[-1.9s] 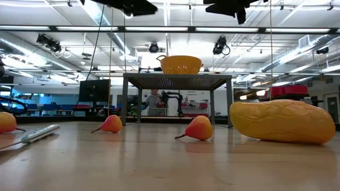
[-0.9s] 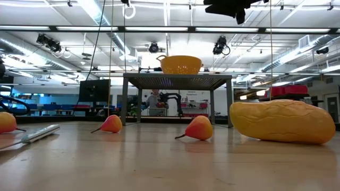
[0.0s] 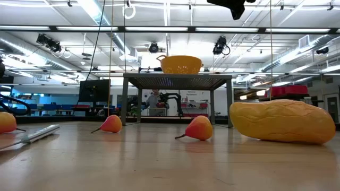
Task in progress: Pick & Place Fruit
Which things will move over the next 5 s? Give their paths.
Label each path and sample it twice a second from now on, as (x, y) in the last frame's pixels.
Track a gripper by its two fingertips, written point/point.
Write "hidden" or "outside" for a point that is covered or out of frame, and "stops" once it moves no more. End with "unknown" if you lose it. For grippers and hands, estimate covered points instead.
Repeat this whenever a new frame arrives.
robot's right gripper: outside/(206, 0) outside outside outside outside/(189, 6) (191, 44)/(186, 59) (197, 84)/(189, 91) (199, 122)/(191, 118) (199, 138)/(191, 131) (200, 141)/(192, 133) (200, 141)/(193, 134)

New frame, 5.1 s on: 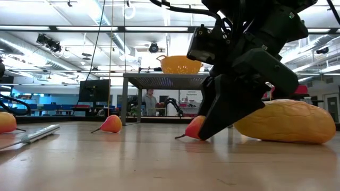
red-yellow pear: (199, 128) (198, 128) (195, 119) (190, 103) (184, 71) (183, 32) (184, 20) (182, 28) (185, 24) (195, 21) (198, 32)
robot's right gripper: (200, 140)/(193, 134) (199, 140)/(194, 136) (196, 138)/(191, 134) (188, 101)/(184, 102) (185, 89)/(181, 91) (180, 28)/(179, 36) (180, 17)/(181, 25) (176, 31)/(178, 36) (182, 22)/(184, 27) (191, 21)/(193, 25) (196, 33)/(199, 35)

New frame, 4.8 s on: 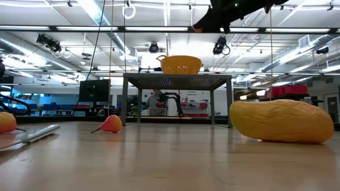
red-yellow pear: (199, 28) (197, 39) (191, 50) hidden hidden hidden hidden hidden hidden hidden hidden
robot's right gripper: (194, 28)/(197, 31) (191, 40)/(195, 42) (186, 51)/(189, 53) (185, 51)/(191, 54) (185, 44)/(190, 47) (185, 38)/(190, 42) (190, 11)/(193, 17) outside outside outside outside

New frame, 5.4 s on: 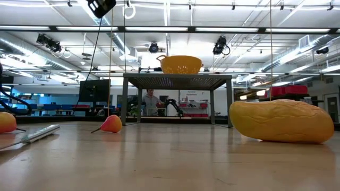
robot's left gripper: outside (105, 7)/(105, 7) (109, 10)/(109, 10) (112, 20)/(112, 20) (102, 73)/(102, 73) (99, 79)/(99, 79) (85, 107)/(85, 107) (100, 108)/(98, 107) (104, 108)/(99, 107) (112, 105)/(107, 103) (116, 105)/(111, 101)

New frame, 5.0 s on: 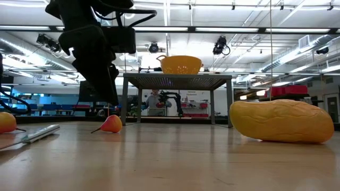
red-yellow pear: (112, 124) (112, 124) (112, 124) (112, 124) (112, 124) (112, 124) (111, 124) (111, 124) (110, 124) (110, 120) (118, 107)
robot's left gripper: (116, 105)/(111, 101) (117, 106)/(115, 101) (122, 104)/(121, 99) (122, 106)/(120, 102) (119, 117)/(115, 116) (114, 127)/(107, 127) (112, 127)/(106, 128) (111, 127)/(107, 127) (111, 127)/(107, 127) (112, 122)/(109, 122) (114, 114)/(110, 113)

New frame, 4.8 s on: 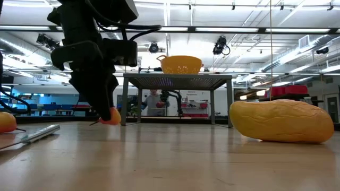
red-yellow pear: (110, 117) (132, 90) (155, 58) (157, 47) (156, 32) (155, 19) (155, 13) (154, 27) (156, 25) (158, 23) (158, 18)
robot's left gripper: (111, 120)/(107, 119) (138, 89)/(134, 87) (156, 66)/(153, 62) (158, 48)/(156, 43) (155, 31)/(155, 25) (154, 23)/(155, 18) (155, 19)/(156, 14) (154, 30)/(155, 26) (158, 27)/(160, 23) (157, 25)/(161, 22) (158, 21)/(161, 18)

